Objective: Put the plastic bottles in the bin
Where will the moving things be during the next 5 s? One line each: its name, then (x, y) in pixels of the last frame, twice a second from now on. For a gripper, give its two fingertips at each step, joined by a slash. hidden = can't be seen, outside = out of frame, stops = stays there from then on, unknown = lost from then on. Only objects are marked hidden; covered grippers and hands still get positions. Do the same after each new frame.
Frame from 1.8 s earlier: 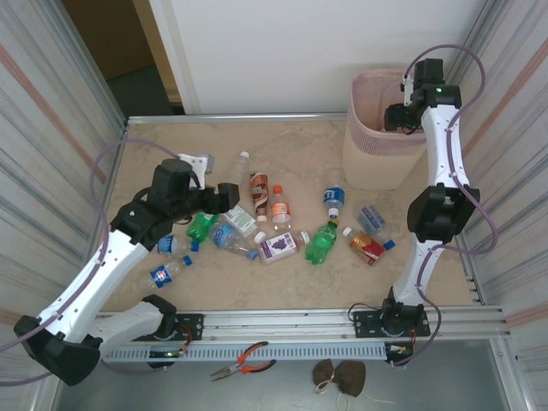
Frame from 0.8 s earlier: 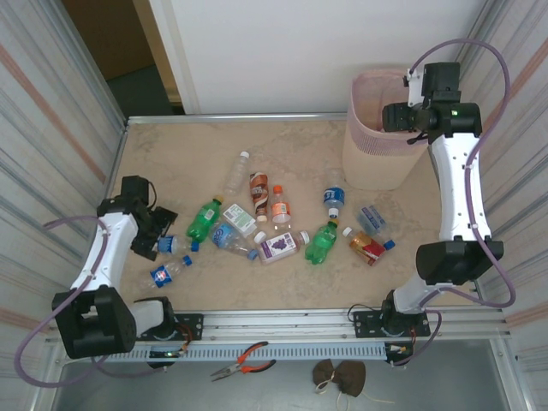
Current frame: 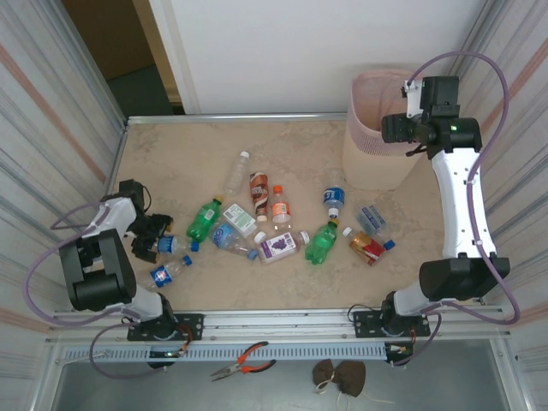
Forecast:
clear bottle with blue label and blue cap: (170, 244) (169, 242) (162, 233) (166, 193) (198, 177) (230, 170) (252, 175) (257, 176) (268, 164) (292, 142) (354, 106)
robot's left gripper: (158, 256)/(169, 232) (159, 251)/(167, 233) (153, 238)/(160, 222) (157, 192)/(165, 179) (185, 156)/(193, 159) (230, 151)/(235, 167) (258, 162)/(257, 183) (260, 163)/(259, 186) (246, 151)/(251, 185) (231, 153)/(244, 184) (231, 157)/(245, 185)
robot's right gripper: (390, 127)/(422, 122) (386, 129)/(418, 122) (382, 128)/(414, 120) (342, 138)/(371, 127) (297, 148)/(316, 135) (264, 175)/(271, 149) (249, 195)/(249, 167) (248, 197)/(247, 177) (249, 195)/(248, 176) (280, 154)/(288, 140) (352, 96)/(366, 94)

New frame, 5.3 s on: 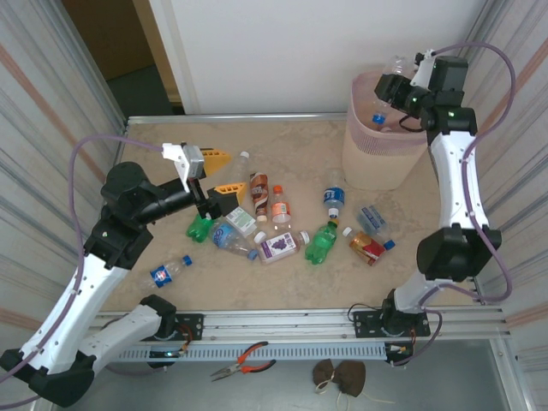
clear bottle with blue label and blue cap: (390, 88) (392, 100) (388, 116) (376, 128) (376, 128) (376, 128) (374, 128) stops
clear bottle with blue label and blue cap: (164, 274) (164, 274) (164, 274) (164, 274) (164, 274) (164, 274) (164, 274) (164, 274) (161, 272) (159, 268) (160, 256)
robot's left gripper: (231, 159)/(246, 186) (226, 165)/(241, 191) (223, 168)/(239, 192) (223, 170)/(240, 190) (205, 179)/(228, 180) (180, 233)/(193, 208) (174, 272)/(173, 240) (172, 279)/(166, 248) (167, 280)/(159, 253) (163, 280)/(157, 258) (160, 272)/(156, 255)
robot's right gripper: (380, 85)/(393, 91) (384, 91)/(389, 106) (385, 101)/(386, 118) (390, 102)/(390, 128) (405, 81)/(403, 110) (411, 92)/(411, 121) (421, 102)/(421, 131) (412, 94)/(414, 124) (426, 88)/(426, 119) (430, 86)/(431, 118) (428, 92)/(429, 122)

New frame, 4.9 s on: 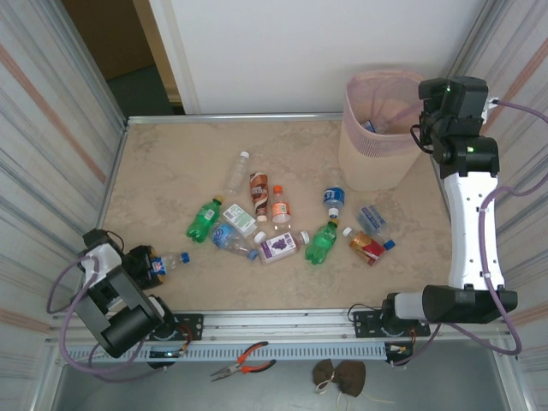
clear bottle with blue label and blue cap: (158, 265) (164, 220) (170, 176) (212, 157) (241, 159) (247, 161) (253, 162) (256, 161) (301, 125) (381, 86) (400, 95)
robot's left gripper: (162, 276)/(157, 258) (151, 246)/(148, 228) (166, 176)/(171, 165) (213, 147)/(220, 153) (248, 150)/(252, 165) (264, 156)/(266, 173) (265, 157)/(267, 174) (258, 149)/(263, 175) (235, 150)/(248, 180) stops
robot's right gripper: (429, 90)/(430, 120) (422, 90)/(426, 117) (357, 85)/(369, 95) (296, 132)/(307, 120) (272, 179)/(274, 151) (263, 189)/(263, 161) (256, 187)/(256, 168) (257, 181)/(258, 166) (295, 137)/(302, 127) (369, 92)/(382, 93) (392, 102)/(407, 101)

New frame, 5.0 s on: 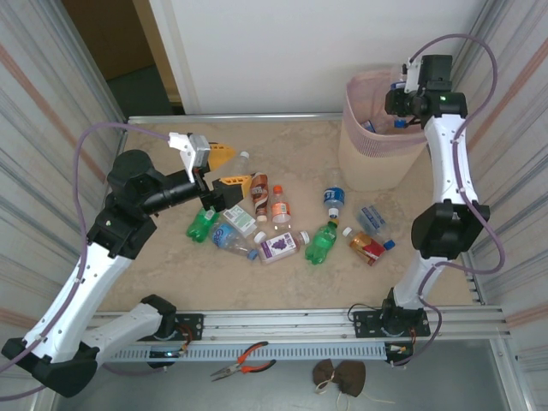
clear bottle with blue label and blue cap: (400, 95) (398, 122) (395, 133) (393, 134) (393, 134) hidden hidden hidden (393, 134) stops
robot's left gripper: (235, 153)/(250, 179) (236, 157)/(252, 181) (233, 162)/(252, 181) (220, 173)/(242, 184) (193, 190)/(216, 192) (193, 208)/(216, 212) (186, 205)/(210, 209) (187, 206)/(211, 210) (190, 208)/(213, 212) (192, 215)/(213, 220) (192, 215)/(208, 216)
robot's right gripper: (392, 102)/(407, 102) (392, 123)/(408, 120) (391, 122)/(414, 118) (397, 94)/(425, 92) (392, 108)/(420, 108) (387, 130)/(413, 131) (378, 138)/(403, 137) (375, 138)/(402, 137) stops

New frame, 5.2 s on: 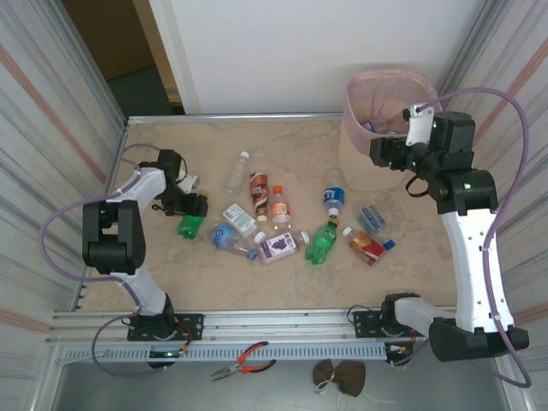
green bottle with yellow cap: (193, 216) (193, 216) (193, 217) (216, 201) (238, 186) (253, 177) (259, 175) (265, 174) (278, 168) (335, 128) (376, 102)
robot's left gripper: (186, 214)/(203, 215) (181, 224)/(203, 224) (185, 232)/(203, 232) (189, 233)/(205, 233) (216, 201)/(229, 204) (264, 187)/(271, 198) (276, 186)/(279, 201) (276, 187)/(279, 203) (272, 181)/(278, 203) (261, 181)/(271, 205) (257, 183)/(268, 206)
robot's right gripper: (376, 143)/(403, 140) (376, 147)/(403, 144) (375, 148)/(401, 146) (372, 147)/(399, 144) (345, 154)/(367, 149) (313, 153)/(328, 144) (276, 153)/(288, 139) (267, 153)/(273, 144) (272, 148)/(278, 142) (349, 97)/(358, 96) (399, 76)/(408, 81)

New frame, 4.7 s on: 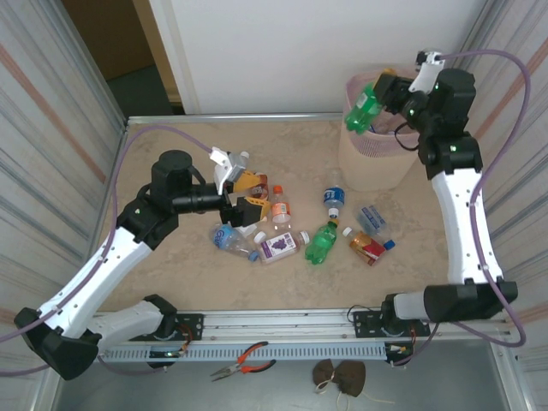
green bottle with yellow cap: (366, 104) (382, 100) (376, 114) (371, 128) (373, 130) stops
clear unlabelled bottle with white cap: (237, 175) (237, 175) (237, 175) (237, 175) (237, 175) (237, 175) (237, 175) (237, 175) (235, 176) (230, 152) (264, 165)
robot's left gripper: (260, 182)/(270, 206) (257, 185)/(268, 207) (254, 188)/(267, 207) (248, 188)/(263, 205) (238, 187)/(258, 198) (220, 186)/(241, 193) (221, 180)/(242, 187) (225, 182)/(244, 188) (225, 187)/(239, 191) (224, 171)/(238, 175) (259, 178)/(268, 188)
robot's right gripper: (380, 77)/(390, 79) (404, 77)/(410, 84) (389, 93)/(393, 101) (388, 92)/(398, 108) (411, 76)/(423, 93) (414, 114)/(428, 129) (414, 126)/(429, 141) (417, 131)/(433, 145) (415, 134)/(430, 149) (391, 135)/(404, 147) (339, 136)/(350, 138)

